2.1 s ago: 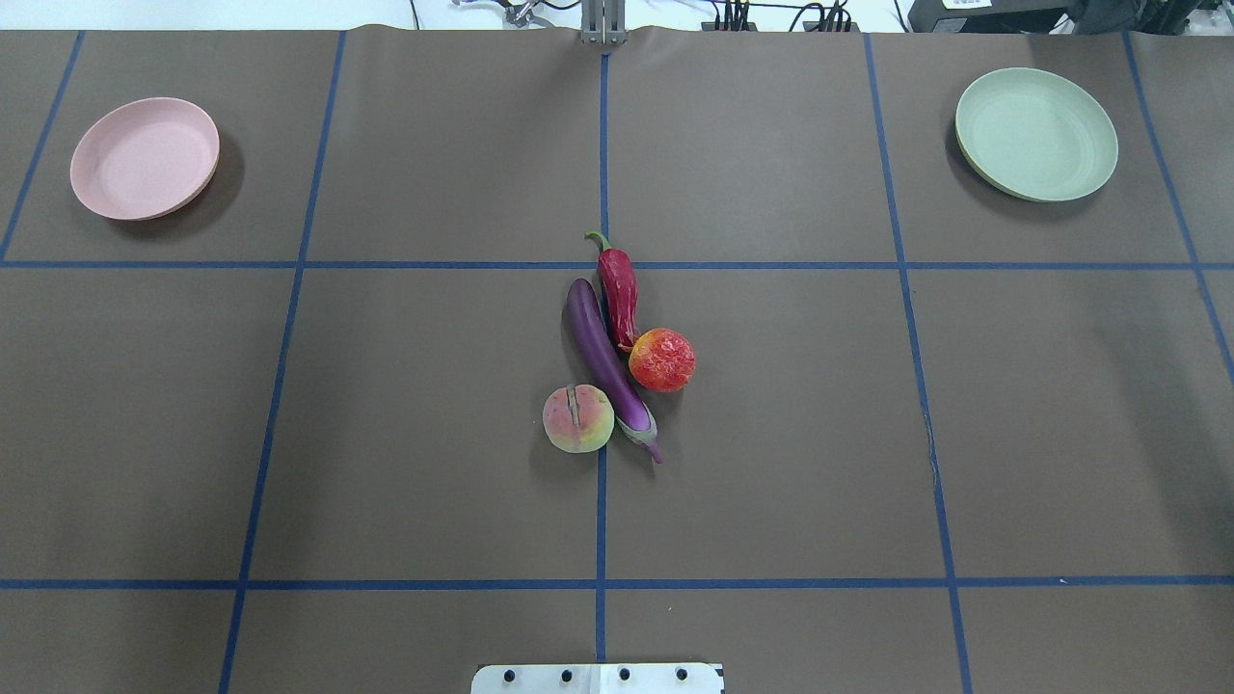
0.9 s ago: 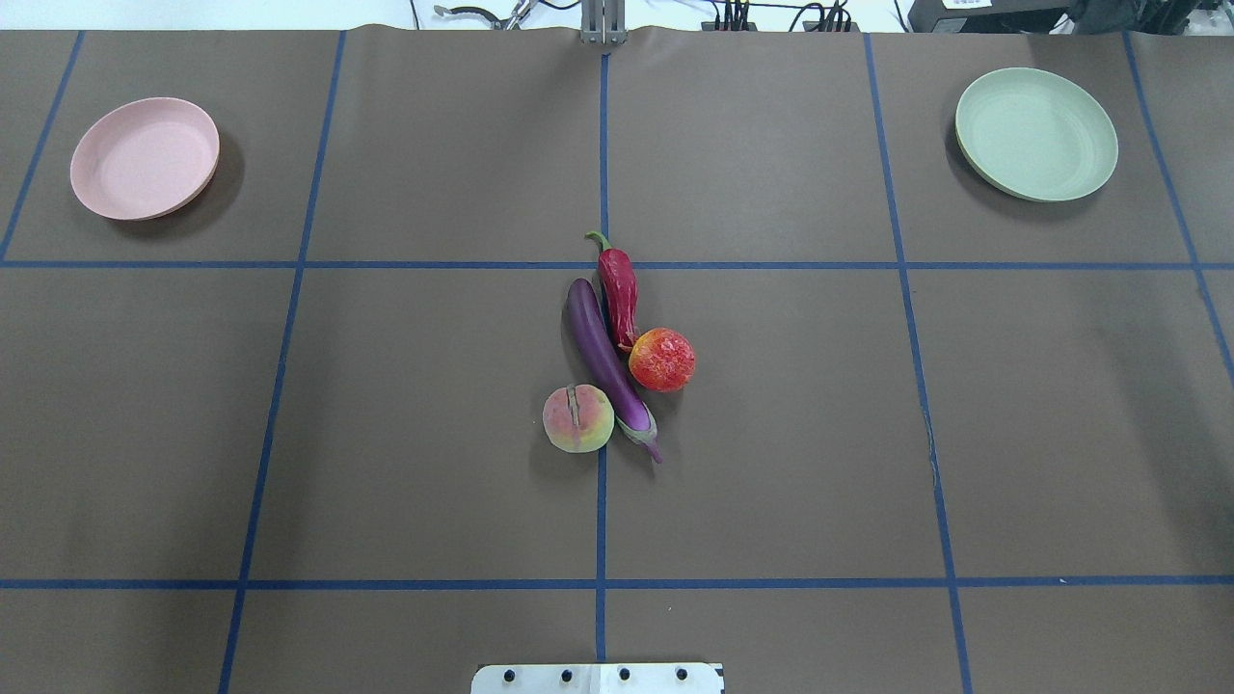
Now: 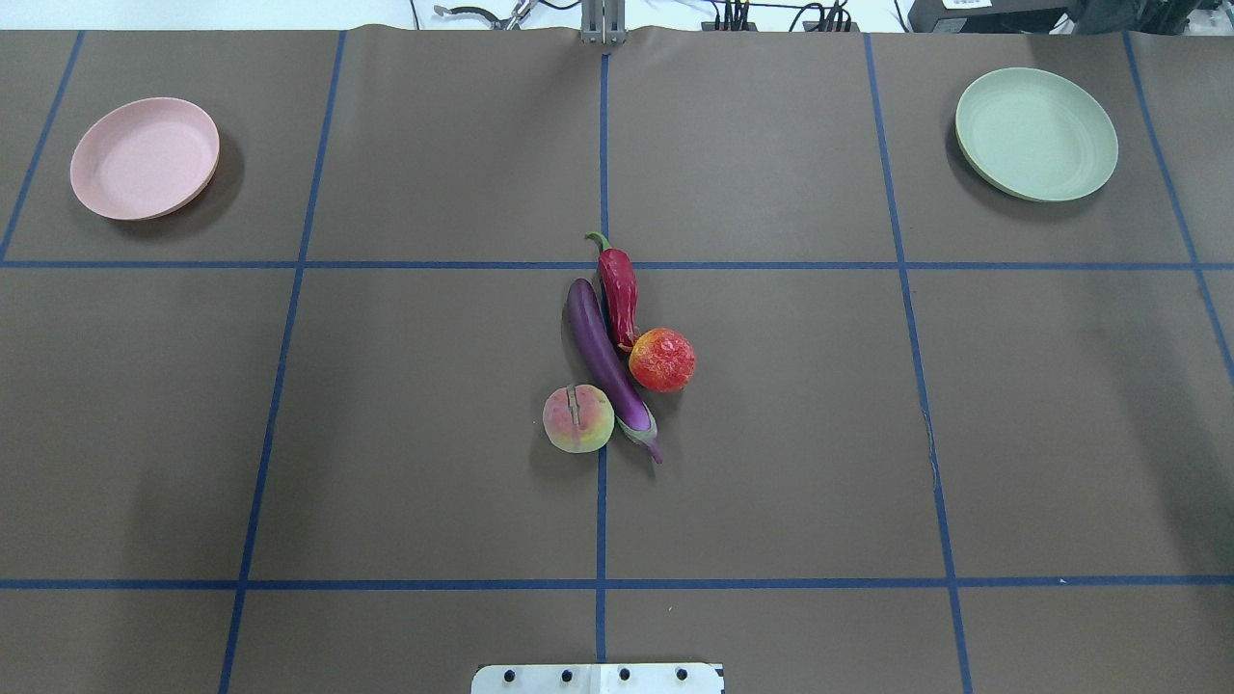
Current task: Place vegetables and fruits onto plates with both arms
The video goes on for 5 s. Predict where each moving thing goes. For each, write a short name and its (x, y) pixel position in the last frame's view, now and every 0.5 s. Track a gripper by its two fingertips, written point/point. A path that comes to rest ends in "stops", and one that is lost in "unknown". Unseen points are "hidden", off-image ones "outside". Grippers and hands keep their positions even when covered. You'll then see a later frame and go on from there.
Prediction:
red pomegranate: (661, 360) (661, 360) (661, 360) (661, 360) (661, 360) (661, 360) (661, 360) (673, 344) (719, 277) (765, 210) (908, 116)
robot's left gripper: outside outside outside outside outside outside outside outside outside outside/(18, 291) (126, 285)/(196, 269)
robot's right gripper: outside (1155, 261)/(1218, 261) (890, 251)/(957, 268) (694, 331)/(764, 347) (637, 376)/(702, 377) (627, 368)/(696, 367) (622, 358)/(691, 365) (633, 353)/(700, 361) (636, 337)/(694, 346) (691, 228)/(751, 244) (872, 104)/(932, 120)

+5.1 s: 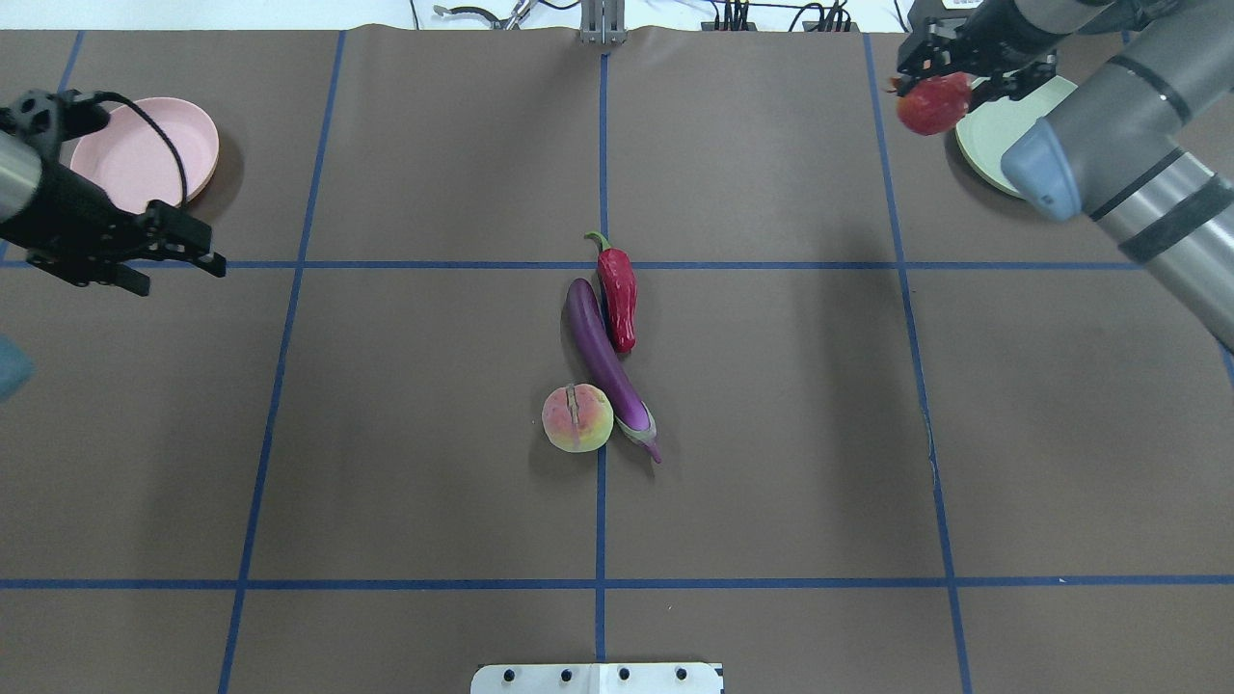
red pomegranate: (933, 102) (1064, 103) (1100, 144) (1075, 159) (1060, 168) stops
purple eggplant: (609, 366) (609, 366) (609, 366) (609, 366) (610, 367) (610, 351) (531, 220) (379, 128) (261, 141) (143, 153) (92, 162)
robot's left gripper: (147, 287)/(218, 271) (323, 296)/(393, 273) (463, 305)/(531, 281) (550, 337)/(617, 316) (575, 366)/(637, 349) (595, 352)/(623, 344) (530, 207)/(559, 192) (338, 116)/(365, 102) (156, 107)/(183, 99) (93, 144)/(121, 138) (76, 157)/(105, 152)
robot's right gripper: (895, 97)/(955, 112) (1042, 98)/(1102, 106) (1071, 137)/(1132, 145) (1055, 127)/(1124, 135) (1049, 121)/(1118, 129) (1042, 120)/(1110, 129) (966, 136)/(1030, 154) (817, 201)/(879, 228) (719, 245)/(781, 275) (665, 254)/(727, 286) (619, 252)/(679, 285)

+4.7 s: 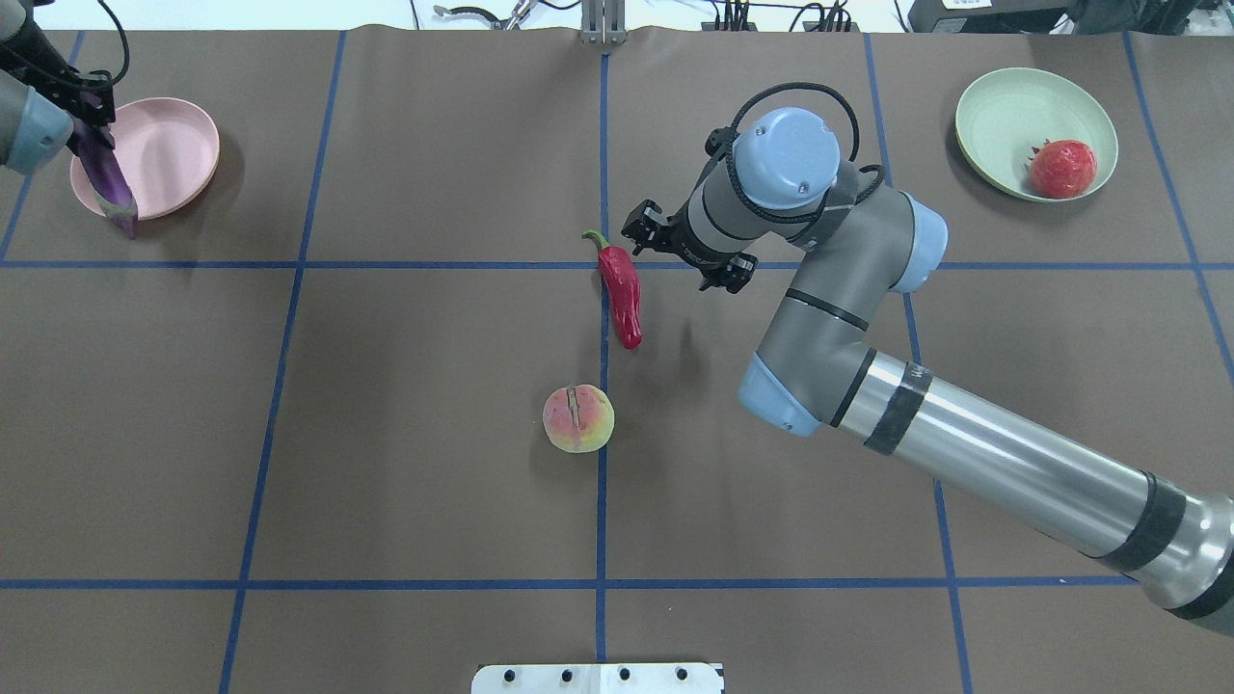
pink-yellow peach: (578, 418) (578, 418) (578, 418) (578, 418) (578, 418) (578, 418) (581, 420) (586, 422) (586, 413) (600, 378) (730, 258)
robot's left gripper: (84, 152)/(111, 147) (75, 157)/(105, 152) (52, 153)/(121, 140) (50, 150)/(122, 137) (53, 146)/(125, 133) (54, 144)/(126, 129) (52, 146)/(124, 130) (48, 150)/(120, 132) (44, 155)/(116, 137) (51, 148)/(122, 129) (137, 138)/(205, 113)
robot's right gripper: (642, 252)/(703, 284) (602, 265)/(663, 299) (573, 339)/(636, 379) (585, 365)/(639, 418) (575, 367)/(618, 429) (556, 370)/(592, 435) (556, 397)/(591, 461) (560, 398)/(594, 461) (567, 390)/(596, 440) (584, 353)/(615, 403) (692, 242)/(734, 282)

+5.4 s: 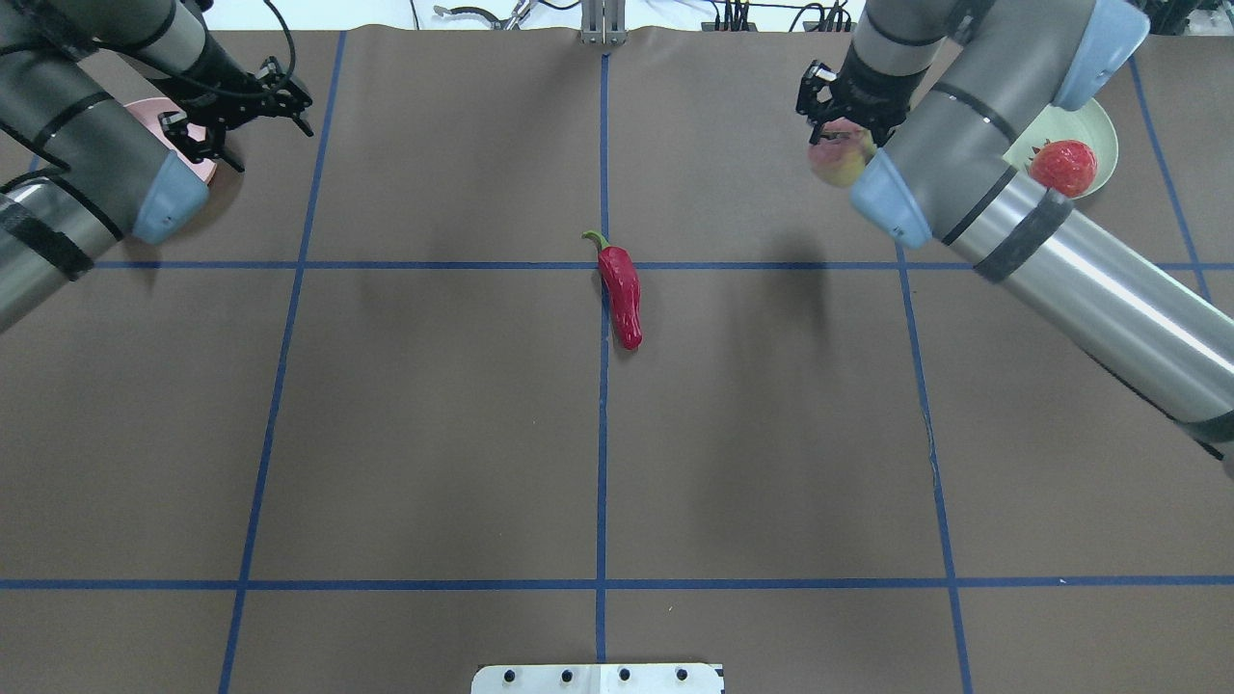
pink-yellow peach: (845, 152) (925, 136) (1005, 120) (1064, 118) stops
red chili pepper: (617, 291) (617, 291) (617, 291) (617, 291) (621, 291) (604, 267) (565, 218) (342, 161) (236, 143) (146, 129) (177, 150)
robot's left gripper: (248, 166)/(312, 135) (368, 191)/(430, 156) (475, 246)/(539, 217) (571, 279)/(636, 257) (590, 280)/(655, 266) (615, 286)/(650, 279) (554, 217)/(578, 214) (333, 157)/(358, 157) (166, 102)/(192, 104) (114, 100)/(151, 103) (79, 131)/(150, 136)
robot's right gripper: (817, 145)/(868, 170) (942, 97)/(996, 112) (1011, 95)/(1067, 104) (1019, 99)/(1089, 105) (1020, 109)/(1090, 116) (1022, 112)/(1094, 123) (1039, 124)/(1115, 138) (1062, 144)/(1141, 160) (1071, 152)/(1153, 170) (1064, 159)/(1145, 178) (1095, 187)/(1179, 206)

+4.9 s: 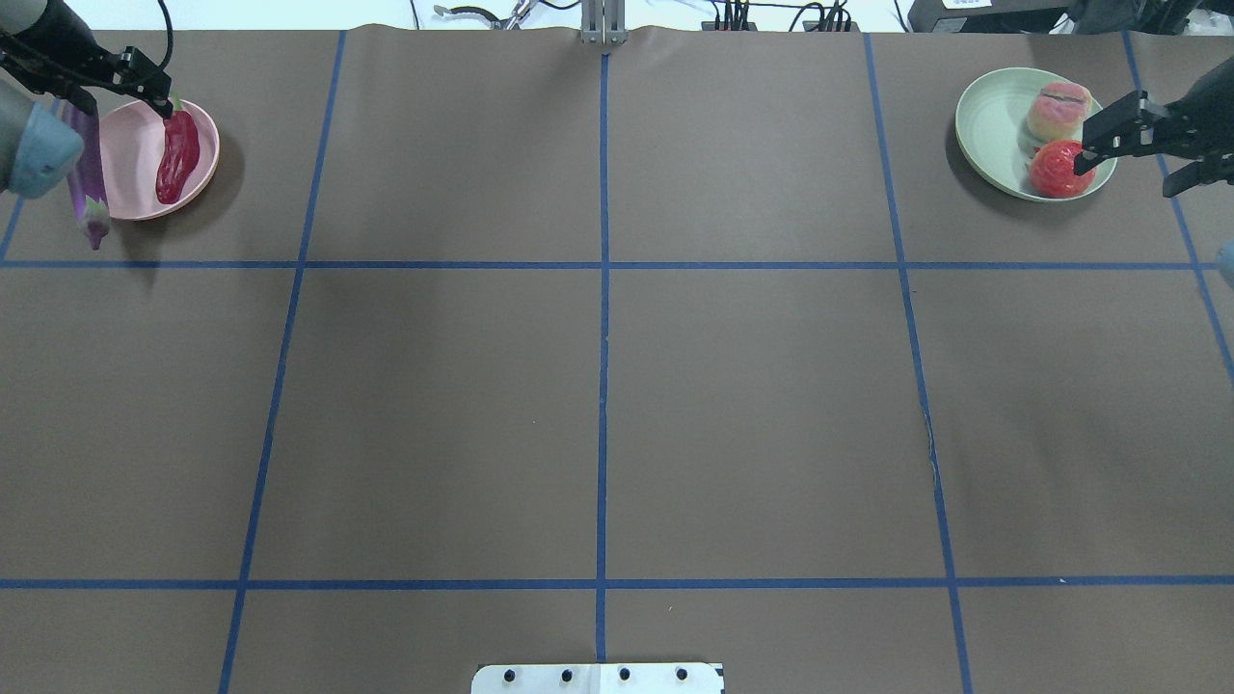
robot's left gripper: (95, 115)/(163, 119) (12, 191)/(87, 196) outside/(7, 265) outside outside outside outside outside outside outside outside
robot's right gripper: (1080, 173)/(1162, 192) (1152, 232)/outside outside outside outside outside outside outside outside outside outside

